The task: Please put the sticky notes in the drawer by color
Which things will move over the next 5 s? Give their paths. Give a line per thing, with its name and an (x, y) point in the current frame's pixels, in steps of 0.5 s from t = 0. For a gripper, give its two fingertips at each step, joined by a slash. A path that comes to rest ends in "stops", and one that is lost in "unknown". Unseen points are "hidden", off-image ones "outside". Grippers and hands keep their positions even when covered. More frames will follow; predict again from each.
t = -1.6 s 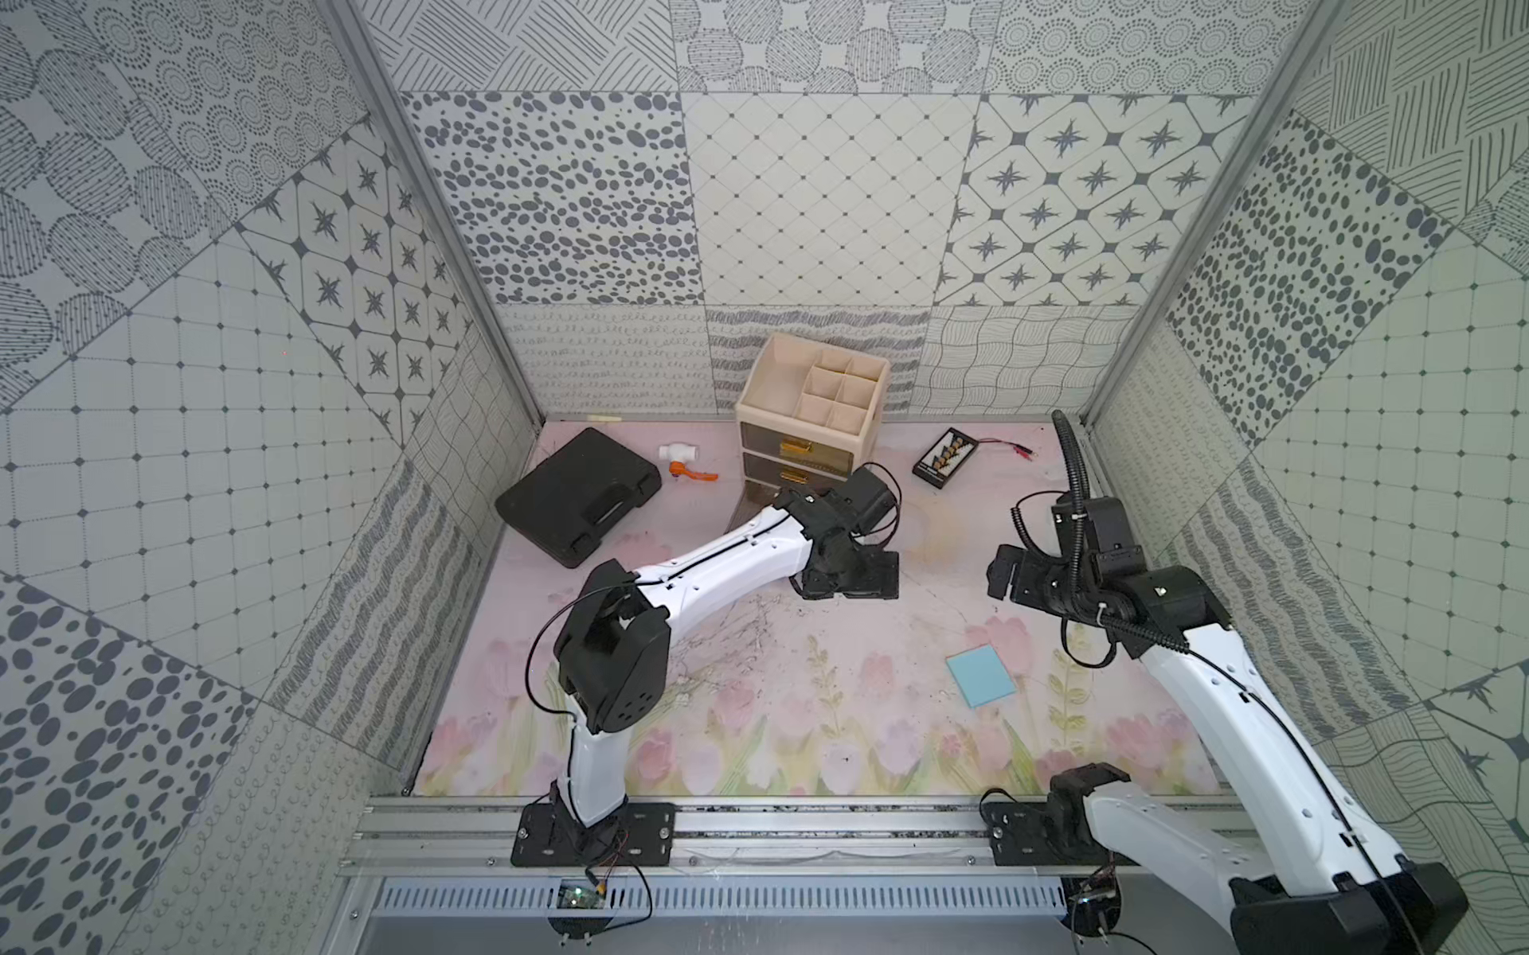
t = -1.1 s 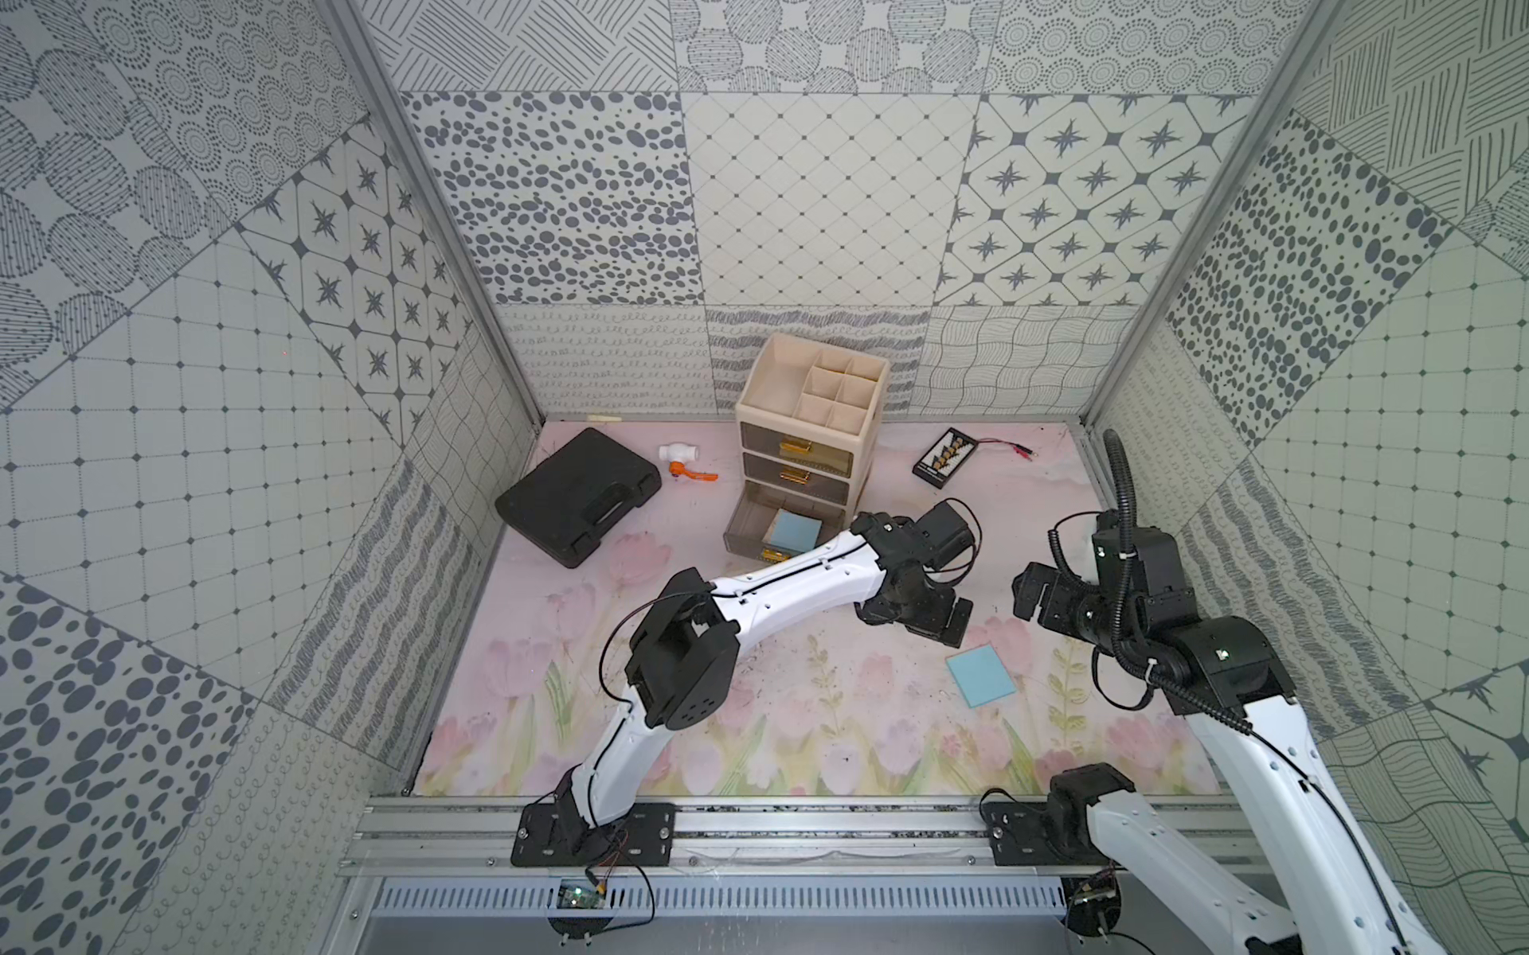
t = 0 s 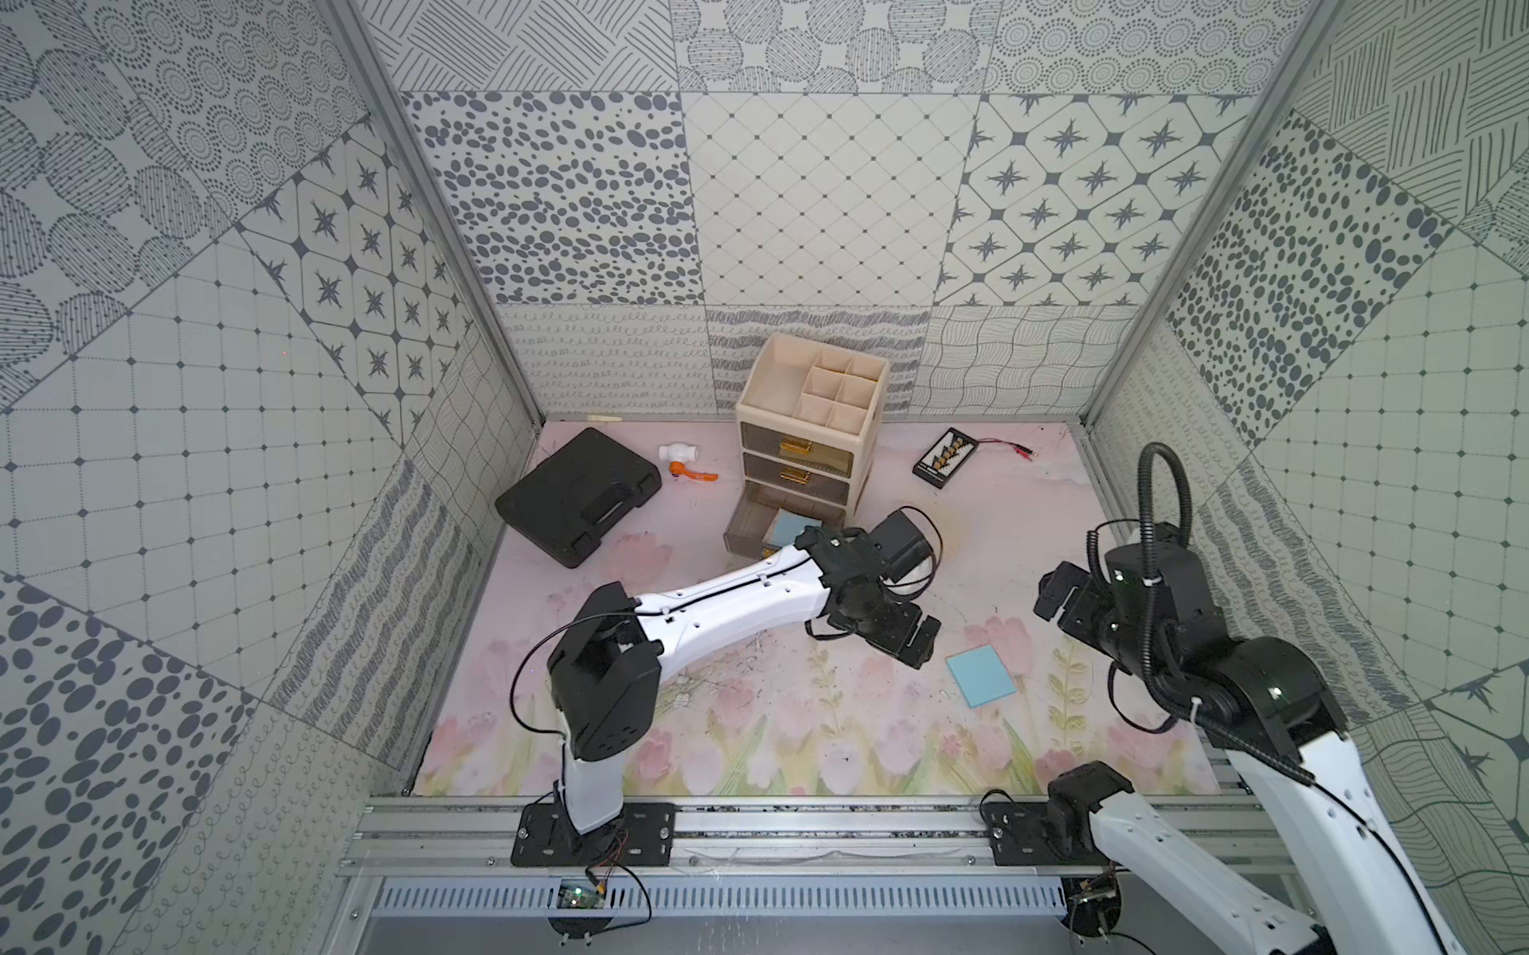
blue sticky note pad: (979, 676) hidden hidden hidden hidden hidden hidden hidden hidden hidden (800, 537)
robot's left gripper: (871, 627)/(929, 656) (959, 651)/(994, 707) (966, 661)/(985, 724) (964, 647)/(984, 707) (964, 646)/(992, 702) (971, 648)/(998, 705) (971, 649)/(993, 696) (963, 648)/(986, 691) (937, 619)/(966, 661) (848, 542)/(889, 569) (780, 526)/(823, 539)
robot's right gripper: (1042, 580)/(1112, 617) (1099, 599)/(1171, 649) (1105, 601)/(1178, 651) (1100, 602)/(1172, 650) (1090, 603)/(1162, 648) (1095, 605)/(1167, 651) (1096, 609)/(1167, 655) (1094, 611)/(1163, 658) (1086, 601)/(1152, 647) (1046, 567)/(1111, 606) (1039, 559)/(1103, 596)

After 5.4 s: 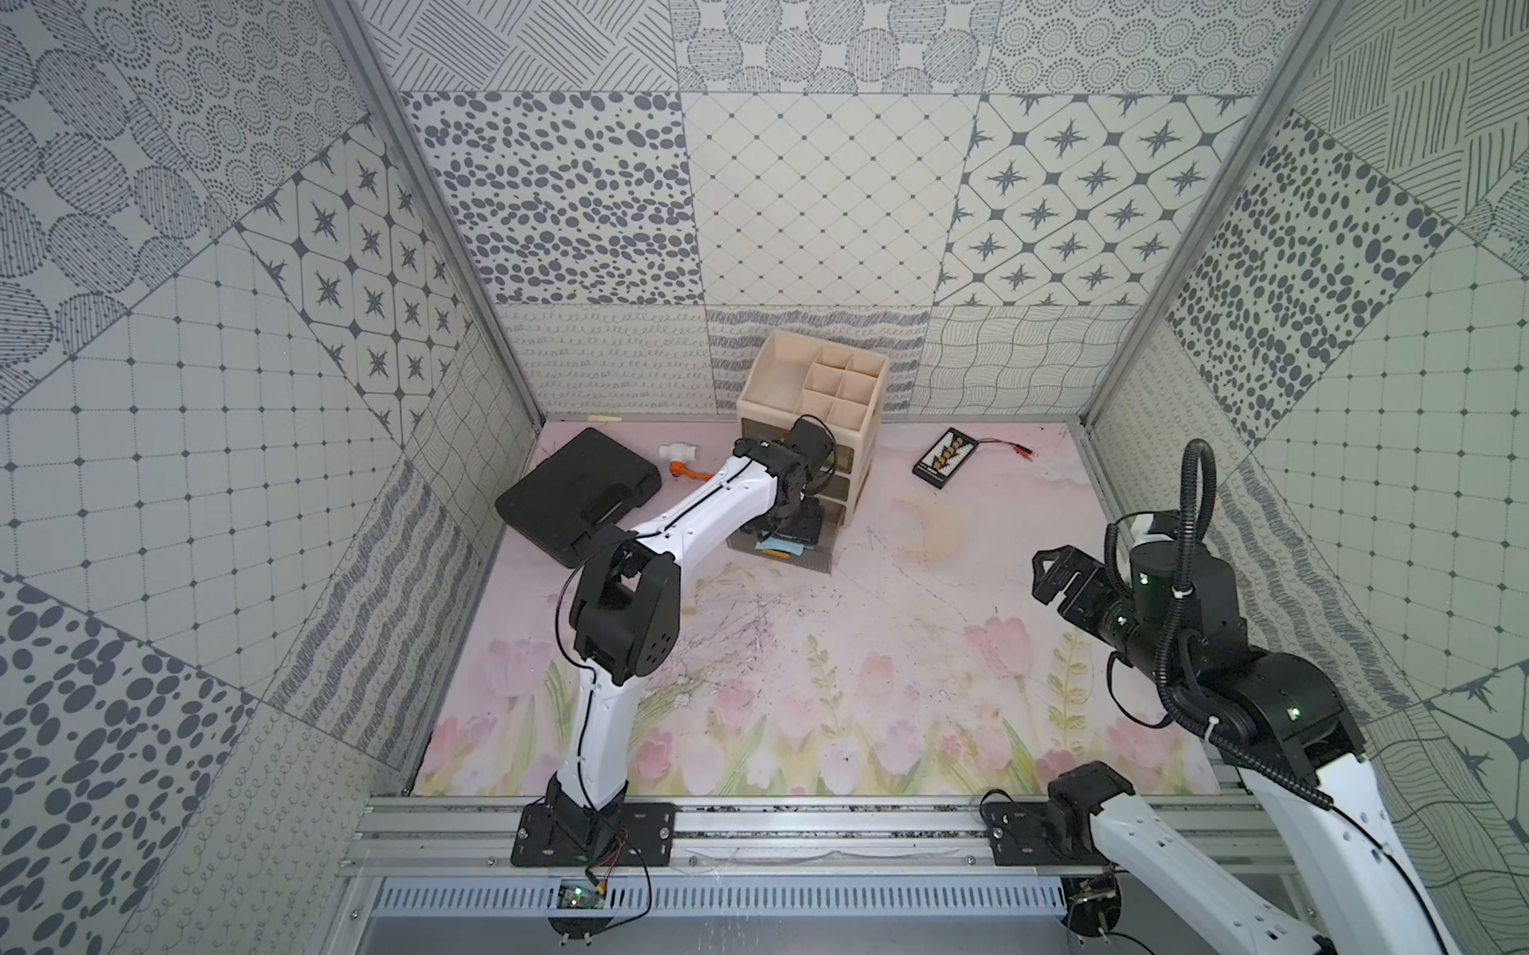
robot's left gripper: (764, 529)/(807, 538) (761, 523)/(805, 530) (755, 523)/(808, 530) (772, 516)/(773, 516) (777, 545)/(778, 545) (784, 532)/(785, 532) (742, 491)/(778, 482) (734, 535)/(741, 533) (753, 593)/(754, 593) (766, 578)/(767, 577) (770, 578)/(771, 577)
robot's right gripper: (1035, 556)/(1098, 593) (1028, 562)/(1091, 598) (1026, 567)/(1087, 603) (1032, 572)/(1068, 594) (1019, 565)/(1050, 583) (1018, 567)/(1050, 585) (950, 502)/(1004, 528) (880, 413)/(931, 433) (854, 368)/(903, 387) (860, 389)/(900, 401) (862, 388)/(891, 398)

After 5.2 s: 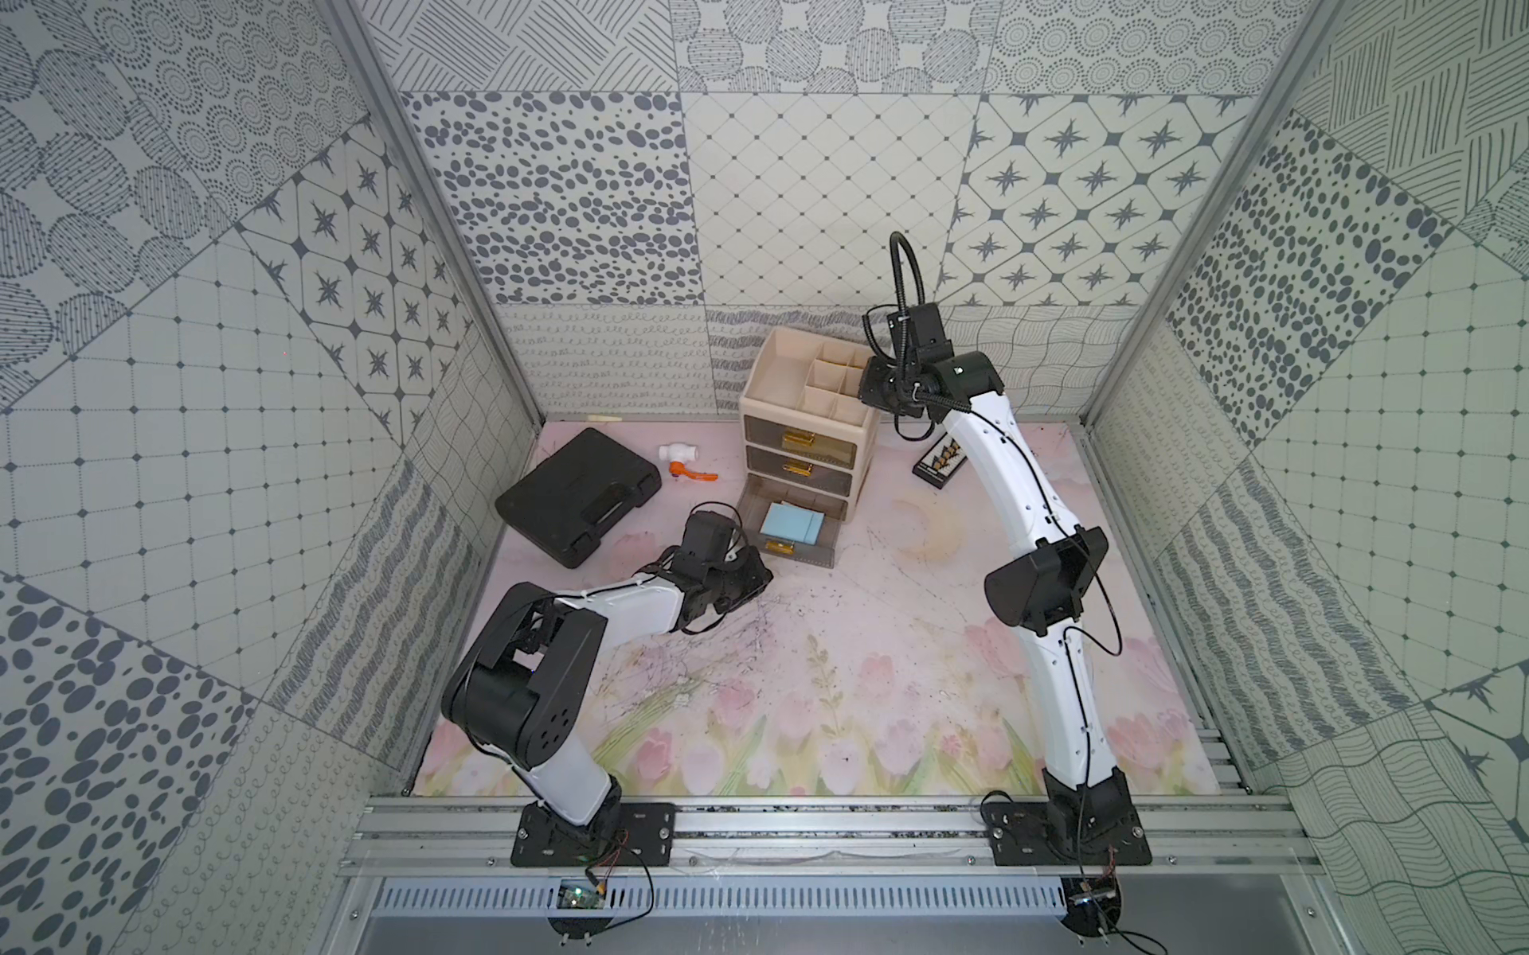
blue sticky note pad: (791, 523) (804, 541) (817, 559) (824, 560) (826, 544) (831, 535) hidden hidden hidden hidden hidden
beige drawer organizer: (812, 423) (817, 436) (822, 448) (825, 455) (828, 461) (833, 461) (839, 459) (846, 458) (839, 466) (829, 474) (827, 475)
gray drawer with orange handle: (788, 525) (802, 541) (816, 557) (822, 561) (825, 550) (830, 544) (837, 540) (843, 537) (833, 546) (821, 557) (817, 559)
robot's left gripper: (769, 577)/(770, 576) (785, 590)/(786, 589) (787, 598)/(787, 597) (795, 596)/(796, 596) (807, 570)/(807, 570) (813, 564)/(814, 564) (816, 547)/(817, 547) (828, 546)/(829, 546) (833, 540)/(834, 540) (834, 558)/(835, 558) (826, 569)/(829, 569)
robot's right gripper: (865, 387)/(878, 392) (871, 393)/(878, 395) (879, 414)/(885, 415) (881, 417)/(887, 418) (881, 426)/(887, 426) (886, 427)/(893, 427) (893, 425)/(899, 426) (901, 424)/(907, 424) (890, 433)/(896, 434) (873, 446)/(898, 448) (861, 440)/(912, 443)

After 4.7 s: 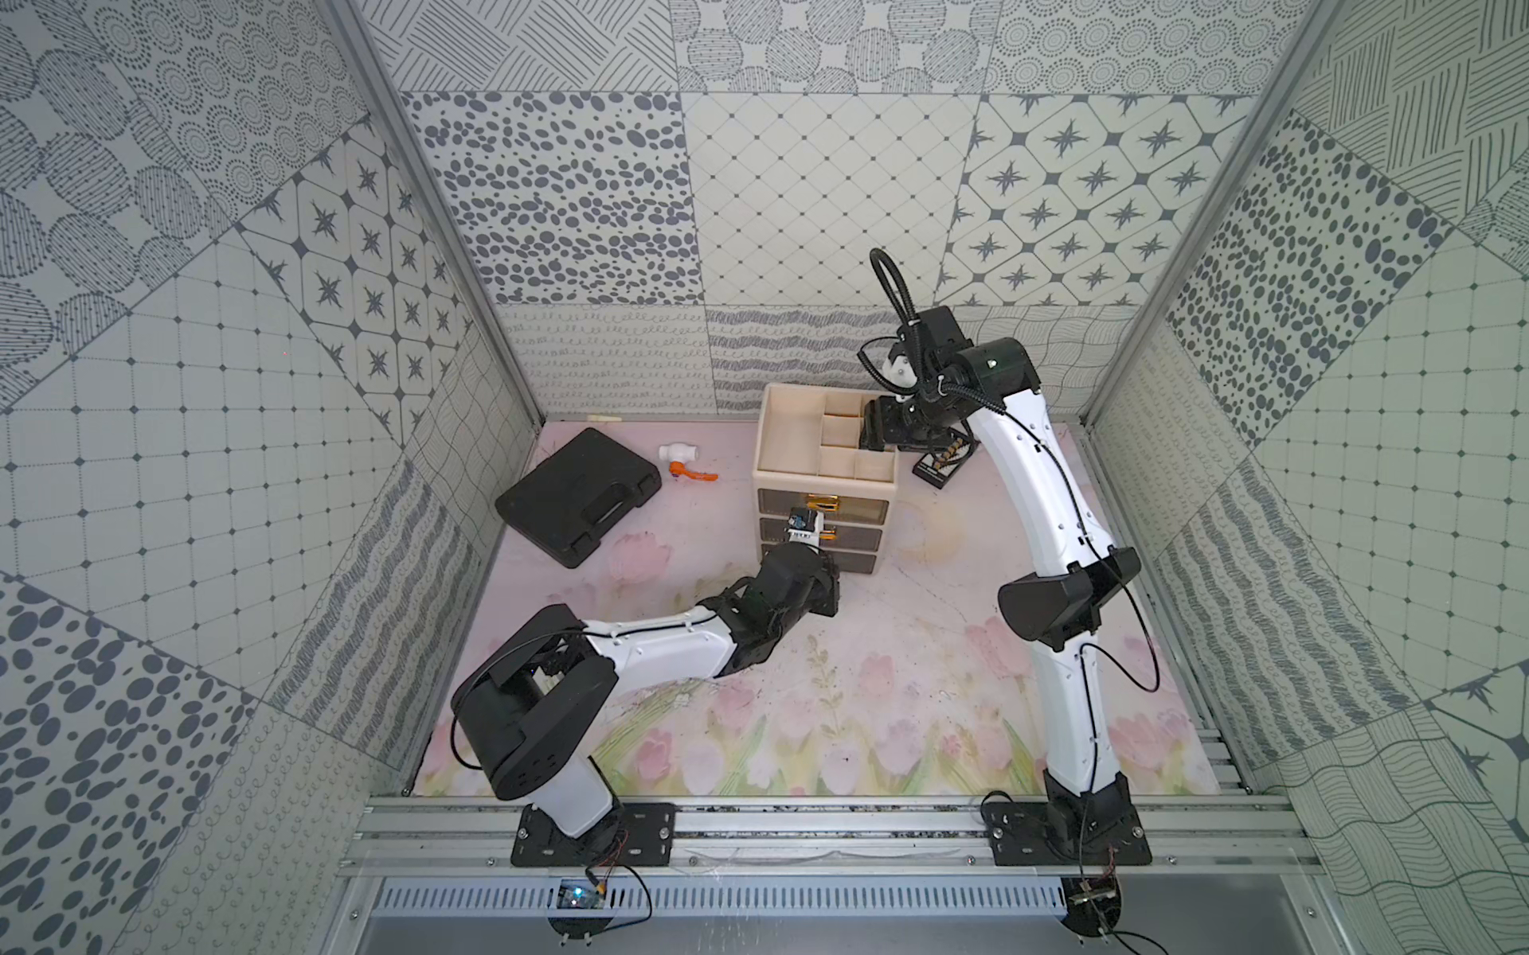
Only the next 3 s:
robot's left gripper: (830, 561)/(831, 562) (813, 569)/(821, 570) (742, 555)/(784, 548) (647, 573)/(707, 561) (612, 587)/(668, 580) (613, 569)/(667, 565) (614, 557)/(668, 555)
robot's right gripper: (861, 444)/(901, 446) (868, 434)/(923, 435) (922, 442)/(985, 443) (947, 513)/(1011, 511) (966, 528)/(1027, 529) (975, 535)/(1035, 536) (971, 551)/(1028, 552)

